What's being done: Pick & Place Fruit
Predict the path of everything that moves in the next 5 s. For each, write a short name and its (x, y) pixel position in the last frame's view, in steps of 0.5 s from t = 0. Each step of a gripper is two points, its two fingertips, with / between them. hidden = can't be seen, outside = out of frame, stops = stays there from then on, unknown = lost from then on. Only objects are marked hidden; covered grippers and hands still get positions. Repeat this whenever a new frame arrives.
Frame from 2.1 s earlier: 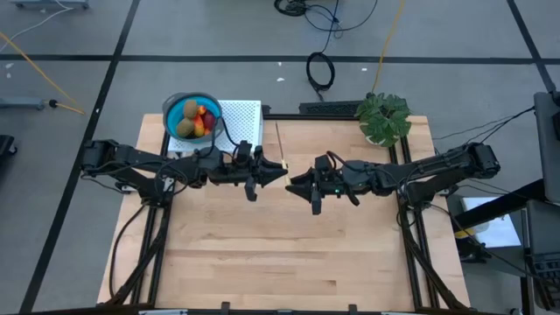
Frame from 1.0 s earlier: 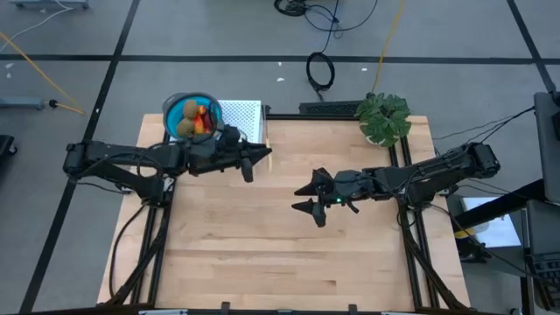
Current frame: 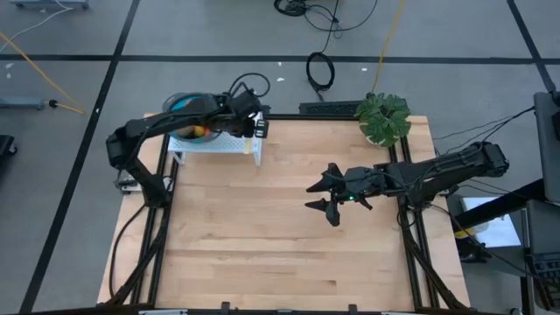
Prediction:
robot's left gripper: (250, 131)/(253, 131) (246, 128)/(248, 128) (244, 127)/(246, 127) (243, 120)/(246, 120) (243, 125)/(245, 125) (241, 129)/(244, 129) (243, 129)/(245, 129) (240, 130)/(244, 130) (240, 129)/(244, 129) (248, 116)/(249, 116) (242, 113)/(242, 113)
robot's right gripper: (305, 203)/(307, 190) (309, 202)/(310, 189) (309, 202)/(310, 190) (309, 202)/(310, 190) (310, 206)/(310, 194) (310, 207)/(311, 195) (311, 207)/(311, 195) (311, 209)/(311, 197) (311, 209)/(311, 196) (309, 199)/(309, 187) (301, 174)/(303, 167)

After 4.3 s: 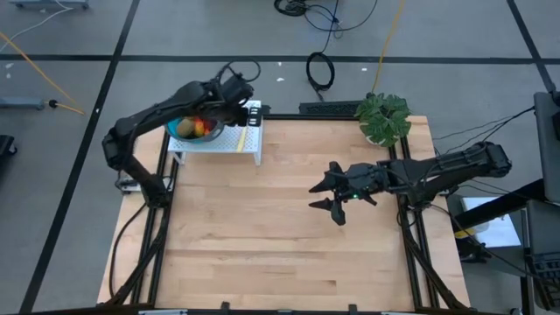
robot's left gripper: (243, 120)/(246, 120) (247, 114)/(247, 114) (239, 113)/(240, 113) (235, 124)/(235, 124) (221, 132)/(221, 132) (217, 137)/(217, 137) (237, 137)/(237, 137) (254, 126)/(254, 126) (269, 119)/(269, 119) (259, 111)/(259, 111) (255, 112)/(255, 112)
robot's right gripper: (310, 204)/(310, 192) (304, 182)/(306, 173) (294, 163)/(295, 159) (283, 150)/(283, 150) (265, 135)/(265, 135) (258, 132)/(258, 132) (265, 132)/(265, 132) (291, 125)/(291, 125) (313, 127)/(313, 127) stops

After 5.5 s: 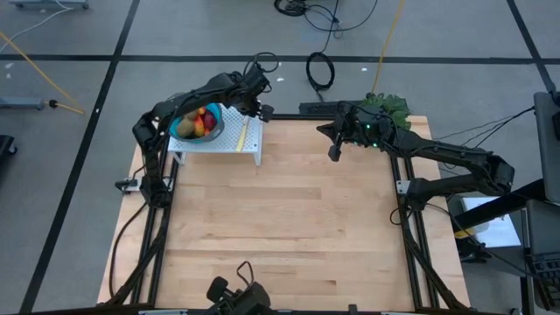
robot's left gripper: (254, 111)/(254, 111) (253, 112)/(253, 112) (252, 113)/(252, 113) (250, 113)/(250, 113) (248, 112)/(248, 112) (248, 111)/(248, 111) (247, 108)/(247, 108) (239, 88)/(239, 88) (249, 92)/(249, 92) (247, 114)/(247, 114) (230, 139)/(230, 139)
robot's right gripper: (317, 128)/(317, 128) (317, 128)/(317, 128) (317, 128)/(317, 128) (317, 127)/(317, 127) (317, 127)/(317, 127) (317, 127)/(317, 127) (317, 127)/(317, 127) (317, 127)/(317, 127) (322, 128)/(322, 128) (336, 138)/(336, 138) (346, 140)/(346, 140)

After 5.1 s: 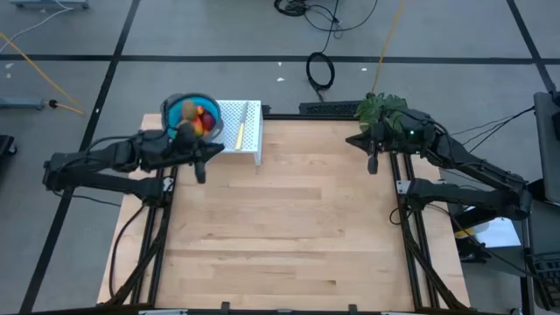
robot's left gripper: (226, 144)/(226, 144) (212, 158)/(212, 158) (200, 159)/(200, 159) (201, 163)/(201, 163) (206, 169)/(206, 169) (207, 171)/(207, 171) (214, 177)/(214, 177) (215, 180)/(215, 181) (217, 185)/(217, 185) stops
robot's right gripper: (346, 140)/(346, 140) (345, 147)/(345, 147) (354, 156)/(354, 156) (350, 172)/(350, 172) (347, 186)/(347, 186) (353, 182)/(353, 182) stops

